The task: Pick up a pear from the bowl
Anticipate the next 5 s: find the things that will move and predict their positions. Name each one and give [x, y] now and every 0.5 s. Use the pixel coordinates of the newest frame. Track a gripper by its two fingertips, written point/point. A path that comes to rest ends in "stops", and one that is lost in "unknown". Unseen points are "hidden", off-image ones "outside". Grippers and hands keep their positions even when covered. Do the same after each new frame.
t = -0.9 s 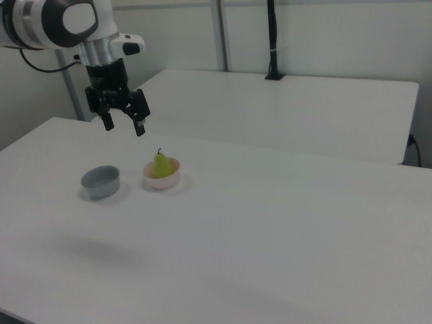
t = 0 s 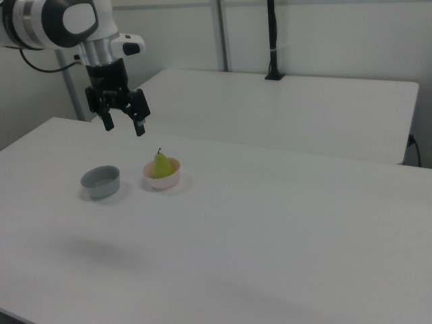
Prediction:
green pear: [162, 168] [162, 168] [162, 168] [162, 168] [162, 168] [162, 168] [163, 168] [164, 168] [164, 167] [163, 164] [159, 155]
gripper: [141, 134]/[113, 130] [141, 134]/[113, 130] [149, 135]/[120, 131] [162, 139]/[134, 134] [168, 153]/[142, 149] [172, 163]/[147, 160] [174, 168]/[150, 165] [171, 166]/[156, 165] [171, 165]/[157, 164] [171, 162]/[157, 161] [167, 154]/[153, 153]

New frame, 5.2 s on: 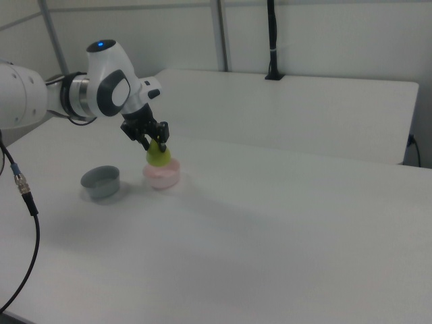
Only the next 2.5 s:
green pear: [158, 153] [182, 157] [206, 161] [215, 163] [217, 165] [219, 166]
gripper: [164, 150]/[150, 149] [190, 137]/[175, 135] [214, 152]/[201, 149] [223, 163]/[209, 161] [223, 144]/[199, 142] [173, 128]/[146, 126]

